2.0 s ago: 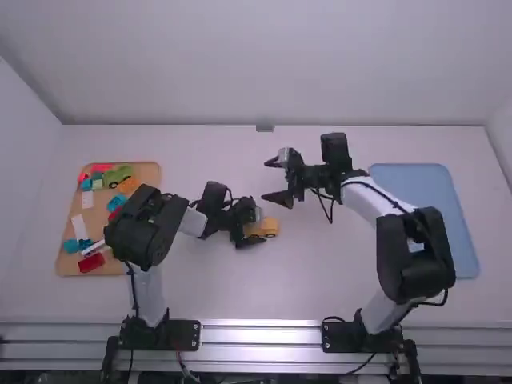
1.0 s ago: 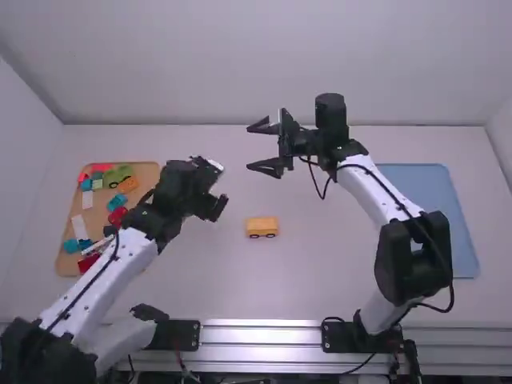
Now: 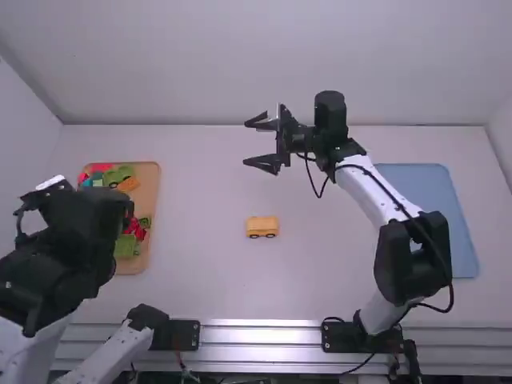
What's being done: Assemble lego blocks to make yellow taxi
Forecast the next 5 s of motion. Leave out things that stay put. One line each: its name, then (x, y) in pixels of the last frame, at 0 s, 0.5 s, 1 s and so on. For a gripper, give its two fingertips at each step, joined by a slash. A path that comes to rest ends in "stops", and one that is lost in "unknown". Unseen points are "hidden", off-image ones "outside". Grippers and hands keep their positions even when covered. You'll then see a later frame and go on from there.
yellow roof brick: (128, 185) (128, 185) (128, 185) (128, 185) hidden hidden hidden hidden hidden (153, 146) (222, 161)
robot's left gripper: (55, 227)/(105, 201) (74, 194)/(112, 169) (44, 205)/(77, 180) (82, 164)/(115, 152) (109, 166)/(140, 168) (121, 175)/(136, 183) (120, 181)/(132, 188) (122, 188)/(133, 195) (126, 194)/(132, 198) (145, 155)/(151, 159) (219, 162)/(223, 169)
robot's right gripper: (244, 161)/(246, 125) (246, 160)/(248, 125) (251, 157)/(254, 122) (242, 156)/(248, 121) (250, 155)/(257, 122) (253, 153)/(261, 121) (253, 154)/(262, 122) (253, 154)/(262, 122) (253, 154)/(262, 122) (253, 149)/(264, 119) (249, 166)/(252, 133)

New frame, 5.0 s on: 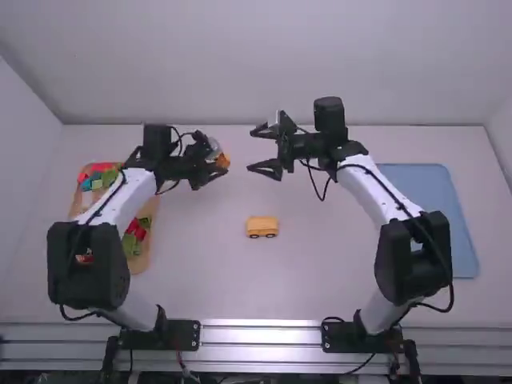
yellow roof brick: (222, 161) (244, 158) (247, 160) (249, 154) (258, 150) hidden (245, 193) (238, 206) (226, 228) stops
robot's left gripper: (219, 162)/(223, 169) (246, 158)/(248, 166) (251, 162)/(252, 171) (252, 162)/(253, 172) (243, 161)/(254, 183) (214, 160)/(237, 177) (171, 158)/(206, 172) (99, 209)/(142, 196) (94, 220)/(135, 202) (95, 219)/(136, 202) (120, 187)/(161, 180)
robot's right gripper: (249, 166)/(252, 133) (246, 174)/(243, 145) (244, 173)/(242, 147) (244, 163)/(243, 155) (252, 145)/(256, 138) (284, 181)/(291, 175) (257, 189)/(261, 183) (218, 207)/(220, 200) (217, 228)/(218, 221) (213, 233)/(218, 205) (211, 181)/(222, 151)

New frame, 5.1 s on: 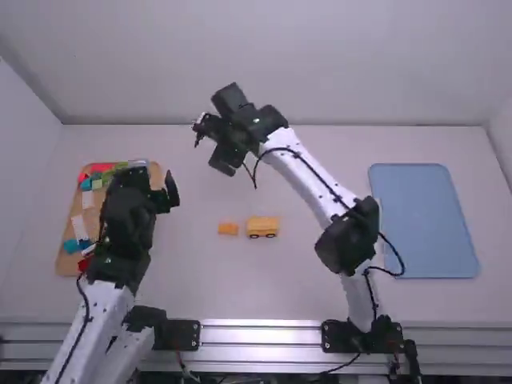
yellow roof brick: (228, 229) (228, 229) (228, 229) (228, 229) (228, 227) (229, 226) (233, 225) (246, 214) (256, 218) (258, 219) (260, 221)
robot's left gripper: (127, 181)/(167, 175) (188, 158)/(213, 180) (229, 197)/(228, 228) (234, 216)/(231, 237) (222, 219)/(224, 240) (228, 224)/(228, 232) (228, 221)/(228, 229) (245, 211)/(245, 220) (253, 214)/(254, 223) (253, 221)/(253, 229) (256, 217)/(256, 226)
robot's right gripper: (215, 168)/(229, 137) (251, 185)/(272, 155) (285, 220)/(296, 188) (288, 228)/(291, 195) (284, 228)/(287, 194) (284, 228)/(286, 194) (285, 227)/(288, 194) (271, 241)/(272, 210) (264, 240)/(264, 211) (263, 235)/(263, 217) (263, 235)/(263, 219)

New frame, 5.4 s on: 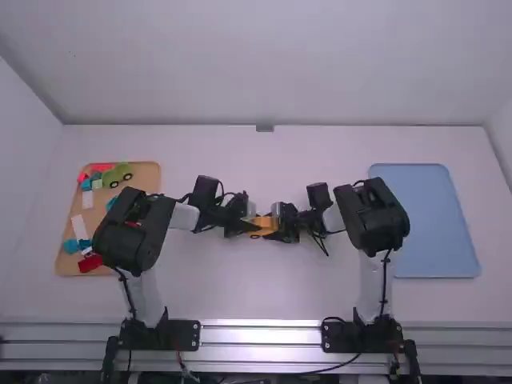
yellow toy car base: (263, 227) (265, 227) (265, 226) (262, 227) (268, 220) (328, 200) (402, 182) (405, 198) (407, 213) hidden hidden
yellow roof brick: (262, 222) (264, 222) (264, 222) (262, 222) (268, 214) (329, 194) (404, 177) (407, 193) (411, 209) hidden hidden
robot's left gripper: (261, 220)/(261, 228) (263, 220)/(263, 229) (263, 219)/(264, 227) (262, 218)/(263, 229) (227, 190)/(235, 217) (189, 182)/(213, 191) (176, 178)/(203, 176) (176, 182)/(202, 177) (169, 181)/(198, 178) (190, 152)/(224, 166) (160, 152)/(192, 157)
robot's right gripper: (264, 235)/(263, 218) (265, 234)/(265, 218) (265, 233)/(265, 217) (263, 234)/(263, 218) (263, 233)/(263, 217) (314, 198)/(323, 185) (410, 184)/(431, 179) (403, 204)/(431, 208) (395, 195)/(428, 198) (332, 162)/(364, 146) (349, 157)/(379, 148)

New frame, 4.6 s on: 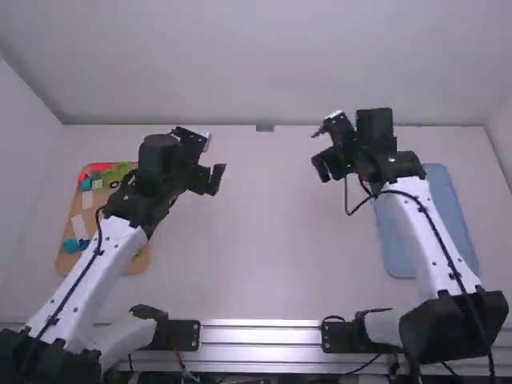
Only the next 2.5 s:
robot's left gripper: (189, 152)/(223, 166) (152, 153)/(181, 156) (149, 179)/(165, 180) (161, 209)/(164, 210) (167, 222)/(167, 222) (164, 219)/(164, 219)
robot's right gripper: (315, 160)/(346, 141) (355, 155)/(386, 148) (369, 156)/(387, 156) (374, 186)/(378, 186) (369, 211)/(369, 211) (365, 221)/(365, 221)

